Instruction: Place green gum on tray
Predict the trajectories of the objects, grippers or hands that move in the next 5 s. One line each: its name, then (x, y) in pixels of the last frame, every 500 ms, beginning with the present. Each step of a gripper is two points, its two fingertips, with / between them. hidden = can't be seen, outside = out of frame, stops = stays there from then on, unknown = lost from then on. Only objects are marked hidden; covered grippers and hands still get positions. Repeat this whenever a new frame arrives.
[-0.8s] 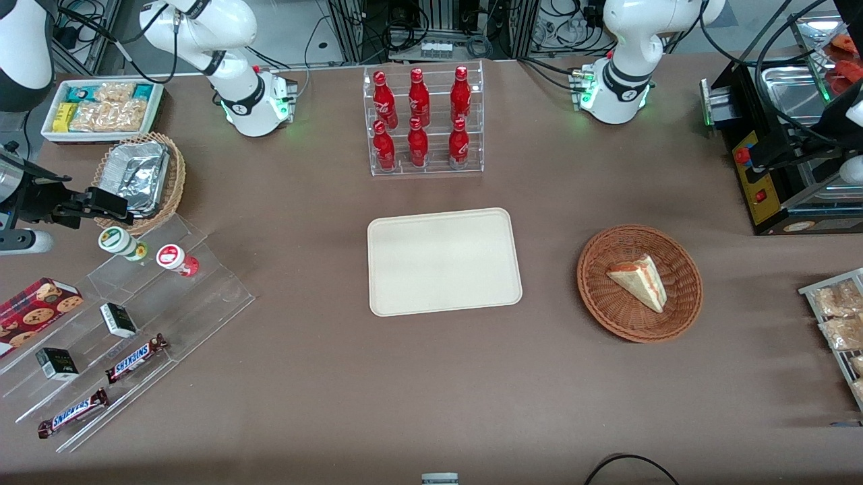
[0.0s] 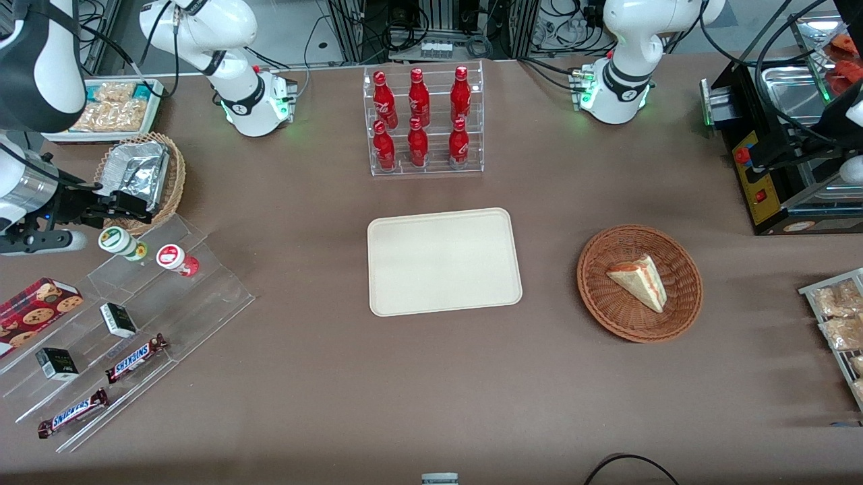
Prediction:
green gum bottle: (121, 244) (121, 244) (121, 244) (121, 244) (121, 244) (121, 244) (121, 244) (126, 234) (217, 227) hidden hidden
gripper: (105, 225)/(149, 220) (78, 246)/(120, 226) (80, 255)/(120, 231) (89, 253)/(127, 230) (94, 252)/(131, 229) (98, 252)/(134, 230) (108, 250)/(131, 236) (103, 239)/(127, 223) (195, 229)/(221, 218) (317, 225)/(344, 220) (410, 247)/(434, 248)

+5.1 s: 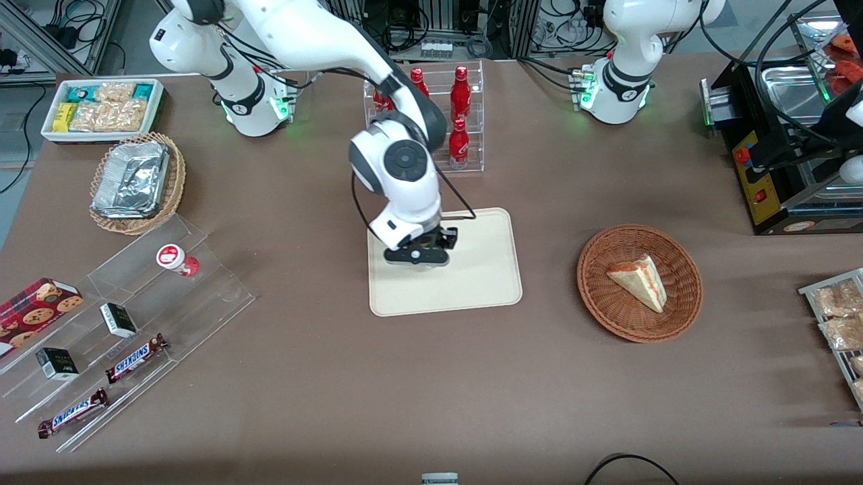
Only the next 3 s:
gripper: (418, 251)/(442, 252) (429, 256)/(451, 257) (432, 252)/(454, 252) (426, 252)/(461, 252) (397, 235)/(438, 235) (277, 193)/(324, 189) (157, 209)/(204, 202)

